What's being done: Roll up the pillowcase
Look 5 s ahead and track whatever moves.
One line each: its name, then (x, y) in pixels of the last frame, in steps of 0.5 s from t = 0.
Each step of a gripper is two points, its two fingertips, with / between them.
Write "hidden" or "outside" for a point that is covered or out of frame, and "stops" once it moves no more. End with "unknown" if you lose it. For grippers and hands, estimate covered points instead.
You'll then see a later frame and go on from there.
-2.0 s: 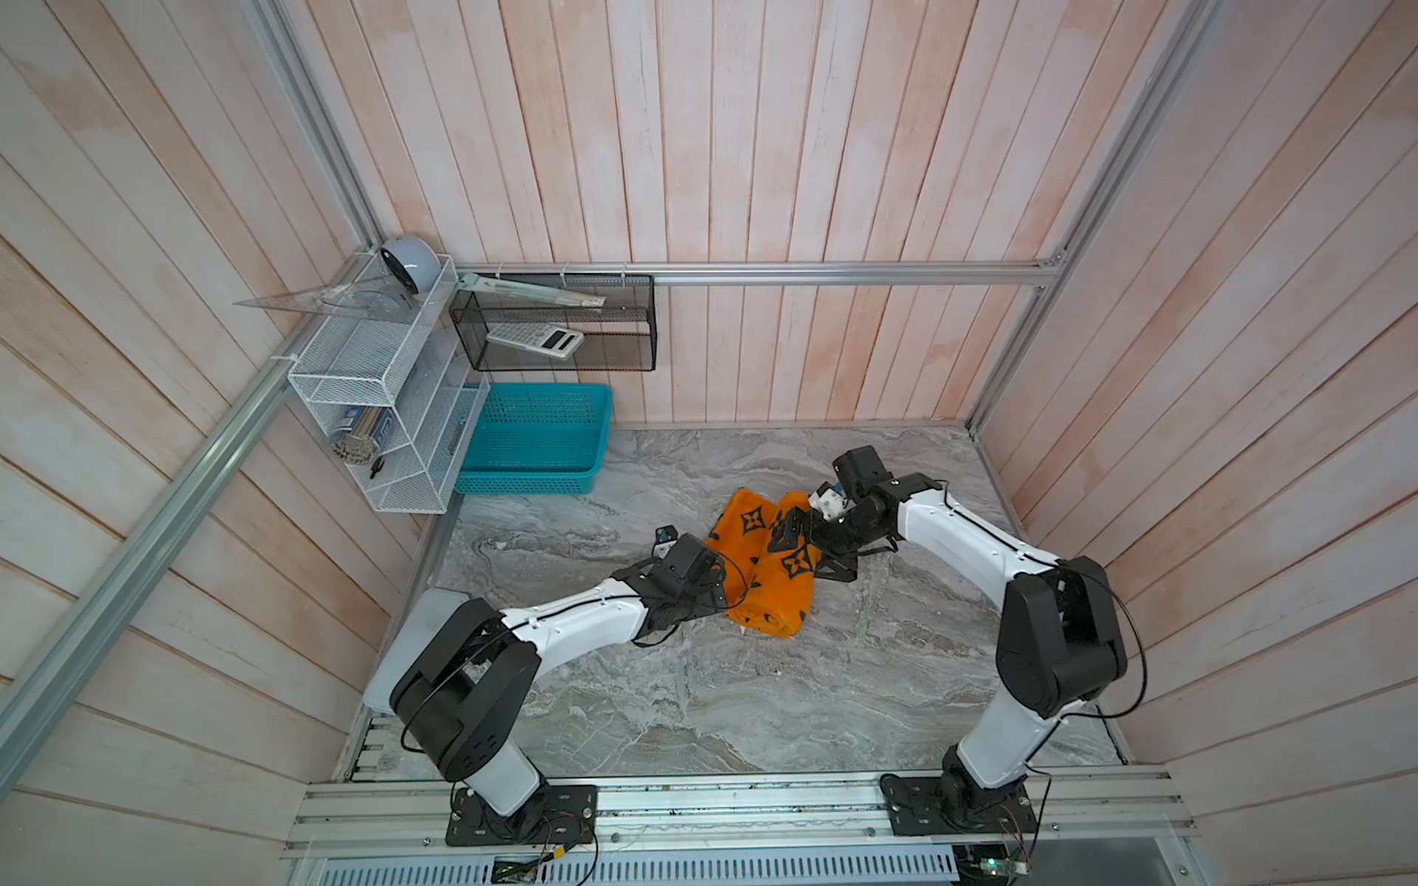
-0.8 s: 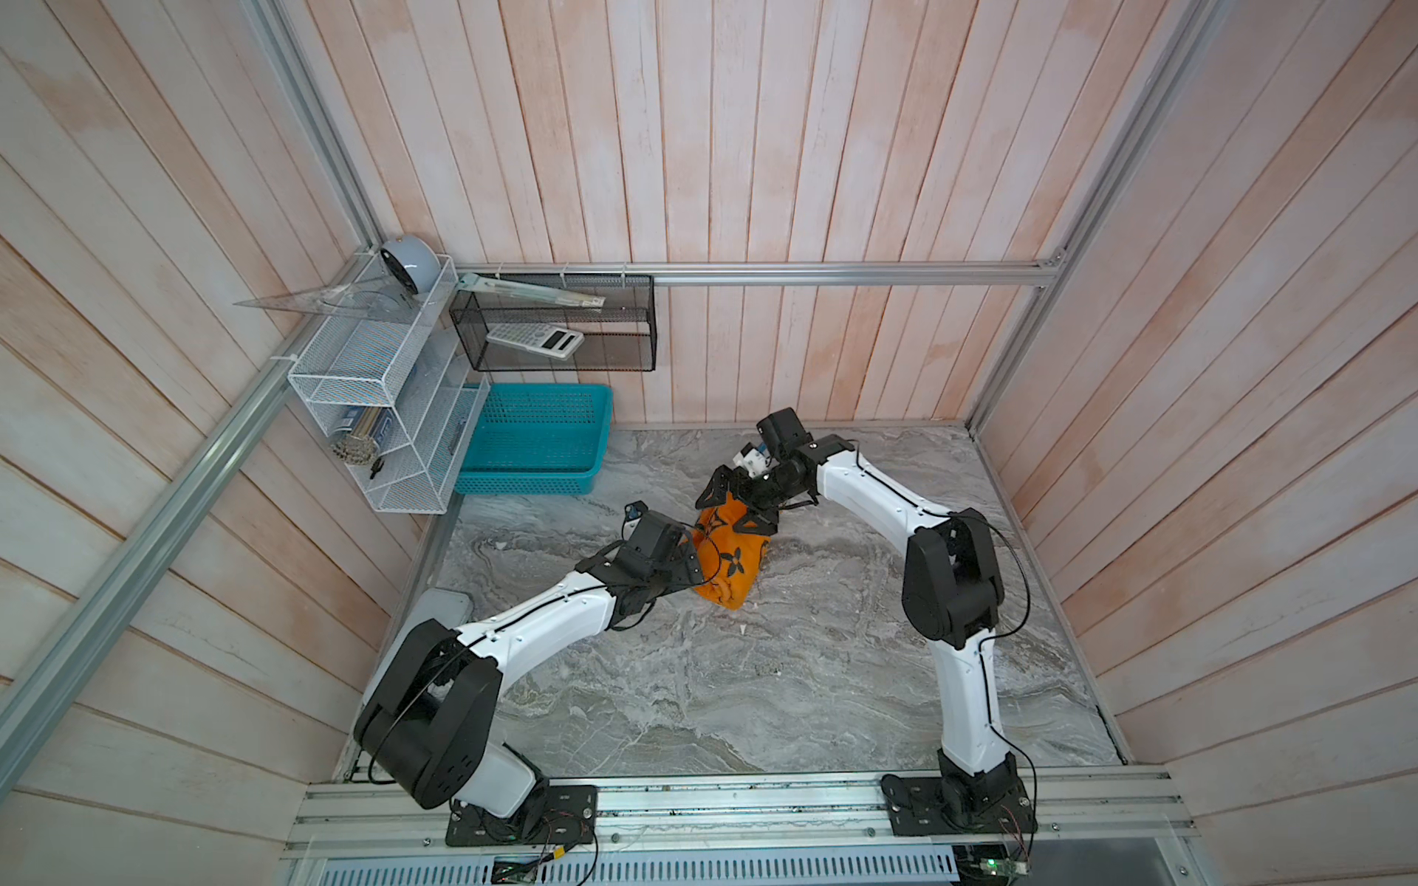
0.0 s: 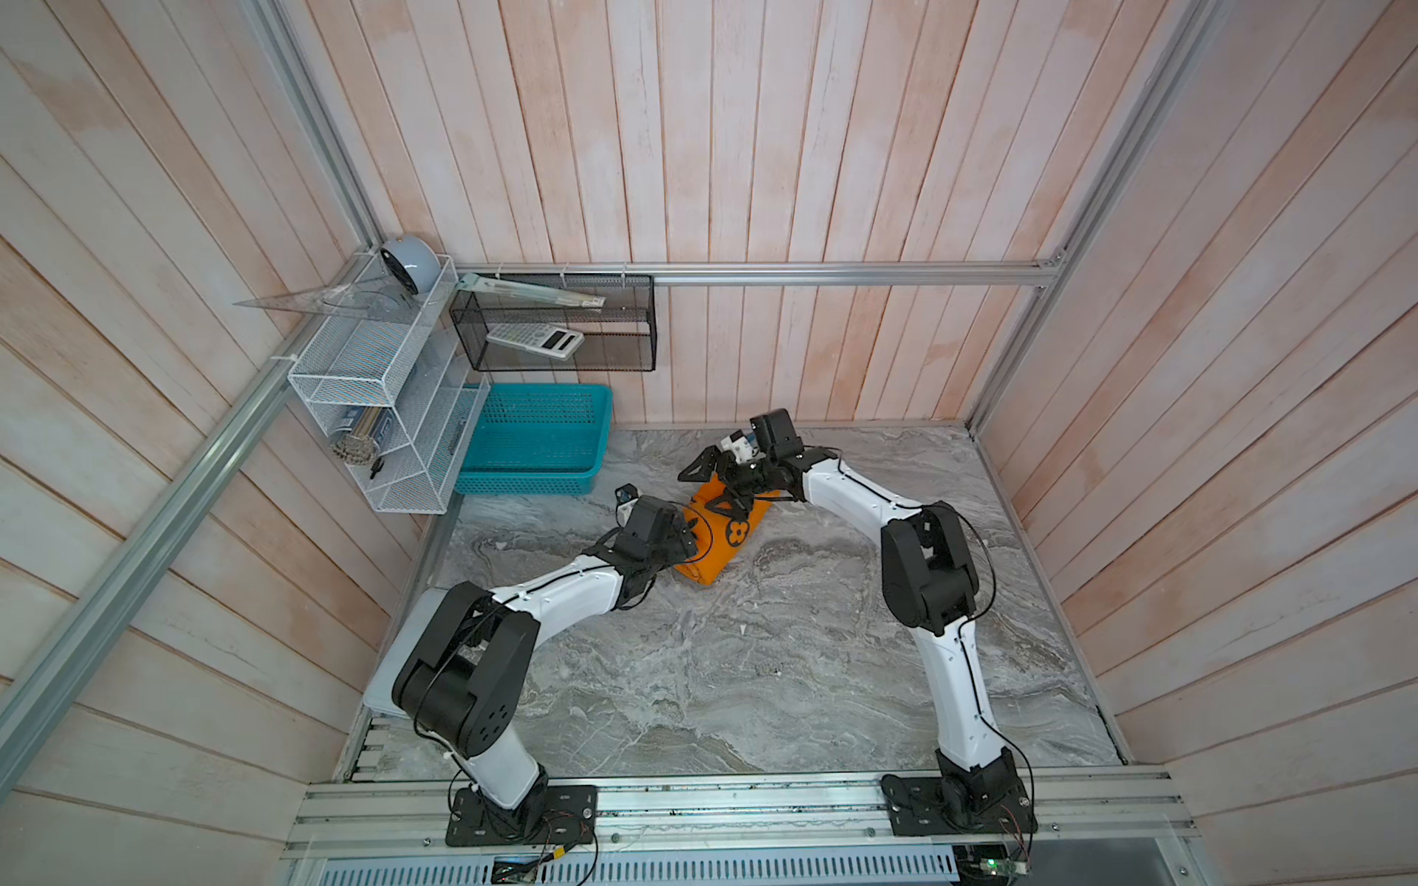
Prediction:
orange patterned pillowcase: (720, 527) (729, 518) (731, 516) (733, 512) (733, 512) (744, 516) (743, 533) (723, 568) (715, 597) stops
robot's left gripper: (644, 550)/(686, 532) (649, 544)/(684, 524) (651, 536)/(684, 516) (652, 535)/(684, 516) (653, 534)/(685, 516) (692, 560)/(718, 544) (704, 598)/(730, 580) (637, 580)/(678, 554) (632, 612)/(671, 584) (614, 563)/(655, 535) (582, 443)/(611, 438)
robot's right gripper: (678, 477)/(704, 506) (691, 472)/(716, 501) (708, 471)/(719, 484) (738, 459)/(739, 459) (745, 487)/(746, 488) (744, 488)/(746, 488) (735, 498)/(738, 499) (700, 536)/(704, 536) (689, 562)/(701, 561) (718, 529)/(731, 529) (804, 531)/(813, 539)

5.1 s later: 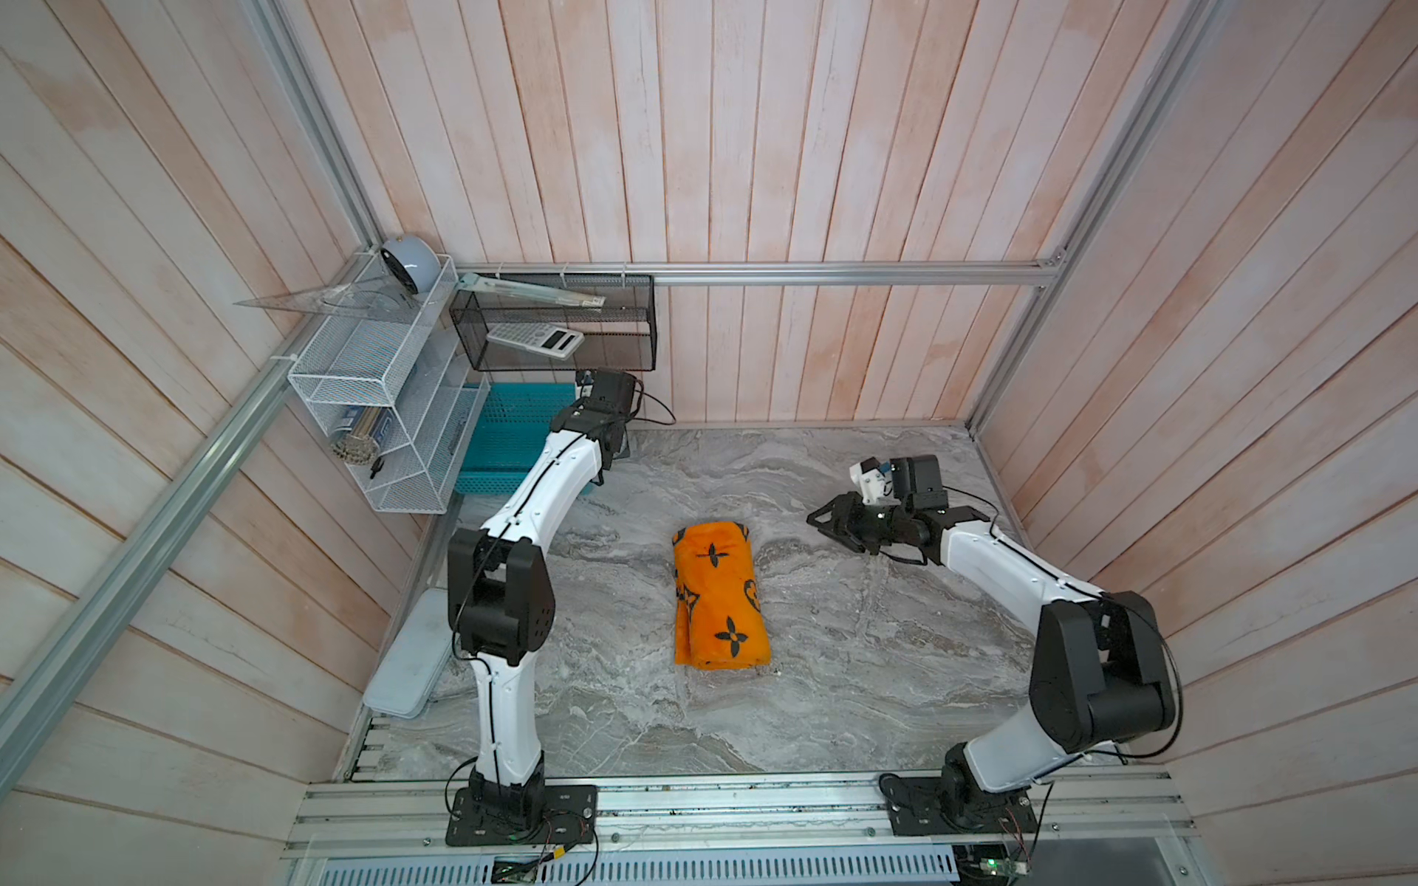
orange patterned pillowcase: (718, 596) (718, 596) (718, 596) (718, 596) (718, 596) (718, 596) (719, 596) (722, 596) (722, 596) (746, 600) (785, 607)
teal plastic basket: (534, 439) (534, 439) (529, 443) (546, 475) (567, 516) (567, 535) stops
robot's left gripper: (572, 445)/(608, 441) (570, 448)/(607, 447) (602, 459)/(606, 459) (640, 490)/(648, 489) (673, 555)/(682, 554) (653, 576)/(687, 571) (661, 578)/(716, 570) (679, 627)/(735, 614) (681, 635)/(729, 618) (720, 626)/(731, 622) (780, 647)/(792, 642)
robot's right gripper: (808, 519)/(819, 529) (811, 529)/(824, 539) (811, 530)/(821, 537) (812, 528)/(821, 535) (811, 533)/(820, 539) (769, 564)/(789, 571) (738, 587)/(766, 589) (738, 595)/(766, 597) (742, 604)/(769, 605) (759, 611)/(787, 612) (795, 612)/(824, 616)

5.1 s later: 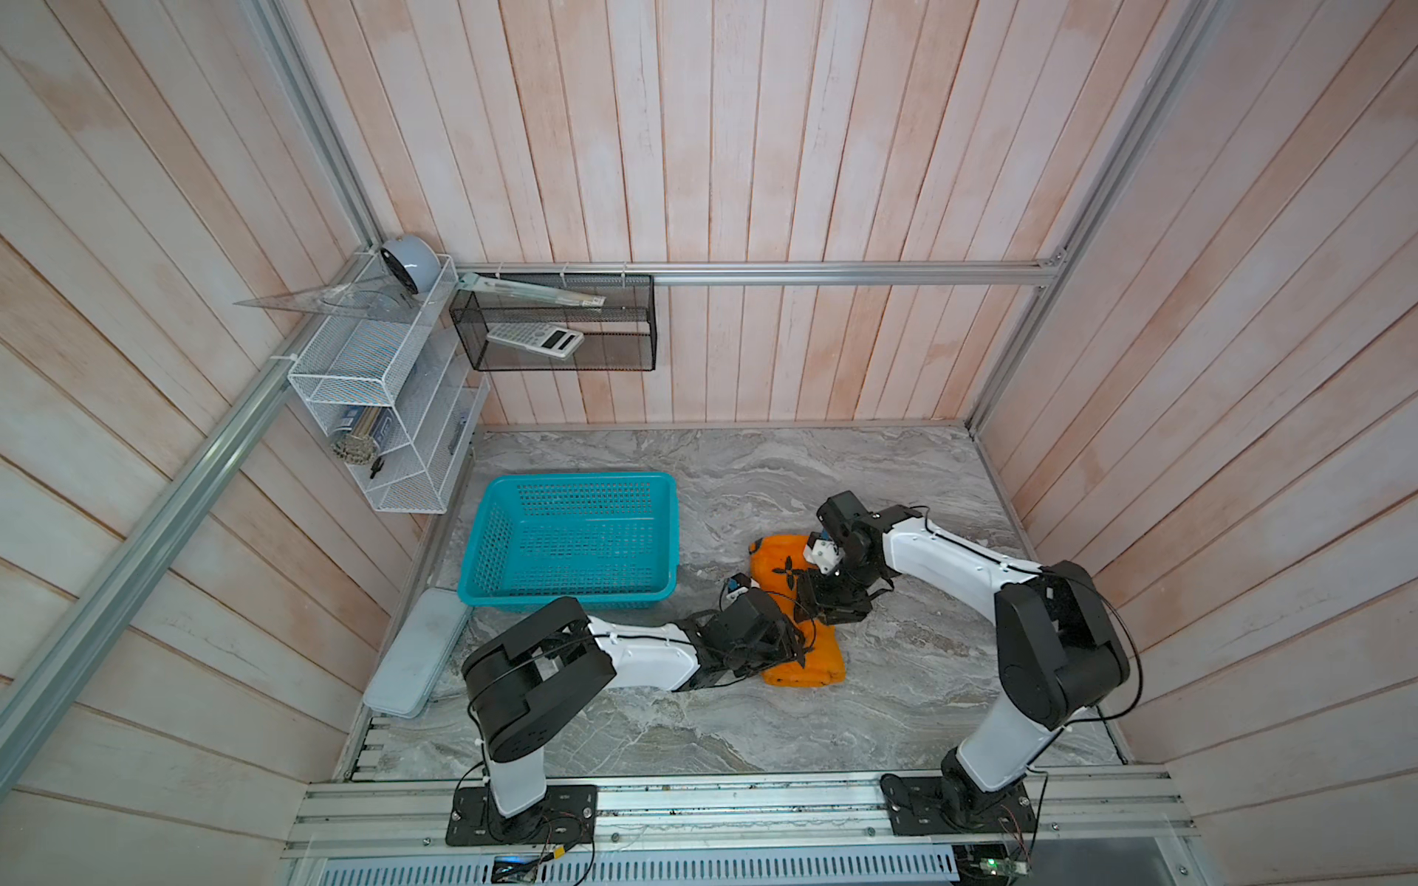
orange patterned pillowcase: (795, 609) (793, 609) (793, 609) (793, 609) (795, 609) (790, 611) (709, 581) (606, 530) (609, 494) (676, 501) (750, 519)
teal plastic basket: (569, 538) (569, 538) (569, 538) (569, 538) (569, 538) (569, 538) (569, 538) (569, 538) (569, 538) (637, 533) (710, 527)
robot's left gripper: (774, 655)/(803, 643) (712, 650)/(767, 637) (718, 631)/(767, 617) (727, 612)/(770, 595) (756, 614)/(784, 601) (779, 605)/(783, 603) (749, 559)/(755, 559) (586, 526)/(592, 524) (604, 478)/(610, 476) (622, 530)/(627, 527) (747, 524)/(751, 522)
robot's right gripper: (794, 620)/(823, 623) (791, 623)/(820, 625) (791, 624)/(819, 626) (790, 624)/(818, 626) (790, 624)/(818, 625) (828, 598)/(858, 608) (880, 589)/(881, 590) (859, 583)/(860, 584) stops

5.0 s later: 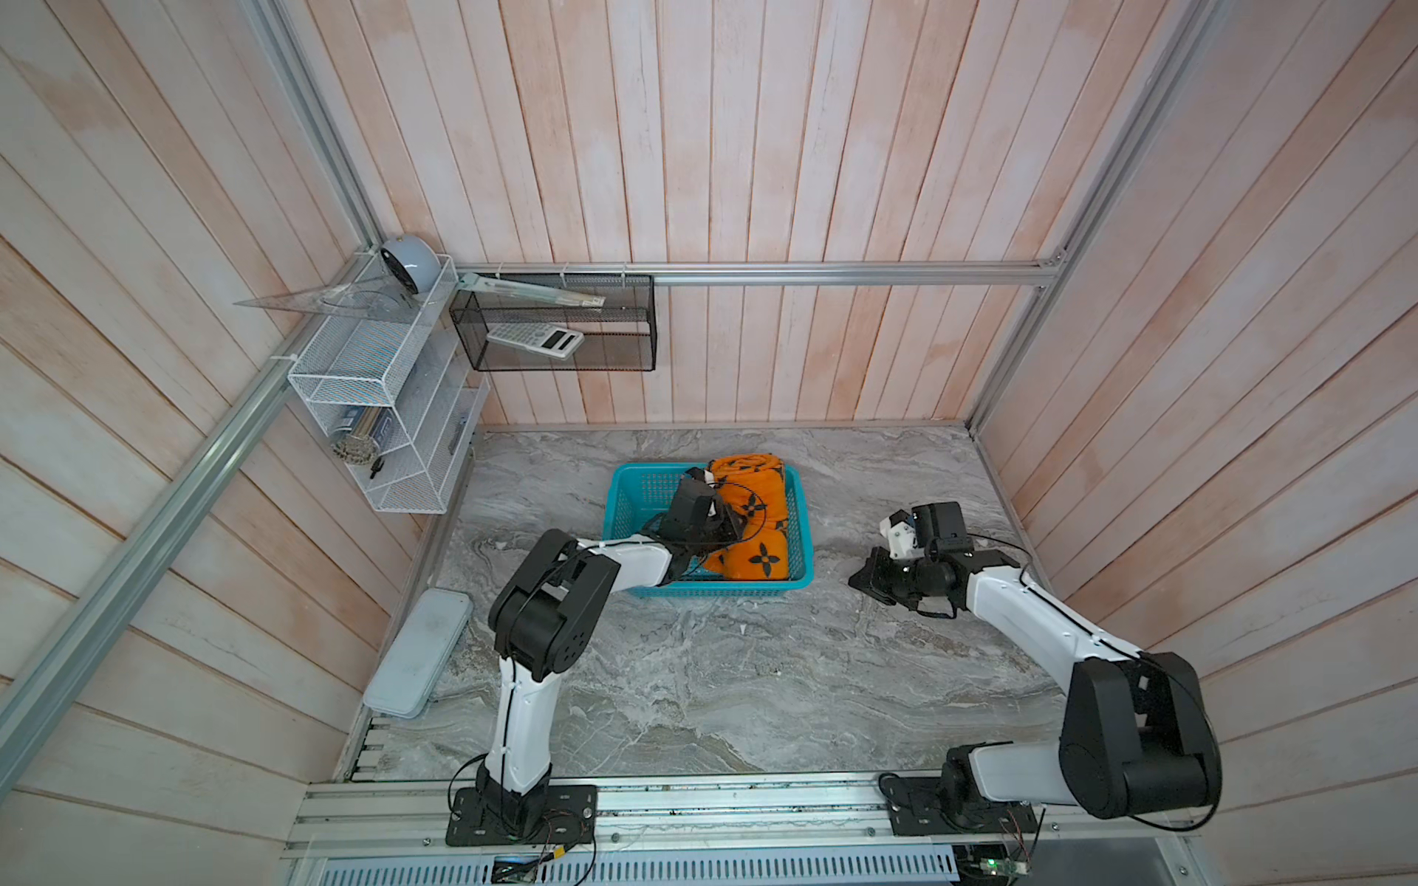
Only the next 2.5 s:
robot's left gripper: (740, 523)/(745, 521) (733, 539)/(767, 525) (698, 519)/(749, 510) (511, 527)/(576, 516) (487, 572)/(542, 553) (493, 552)/(546, 534)
robot's right gripper: (851, 582)/(852, 582) (858, 584)/(859, 585) (865, 559)/(893, 572) (924, 559)/(982, 575) (896, 555)/(951, 561) (892, 531)/(946, 536)

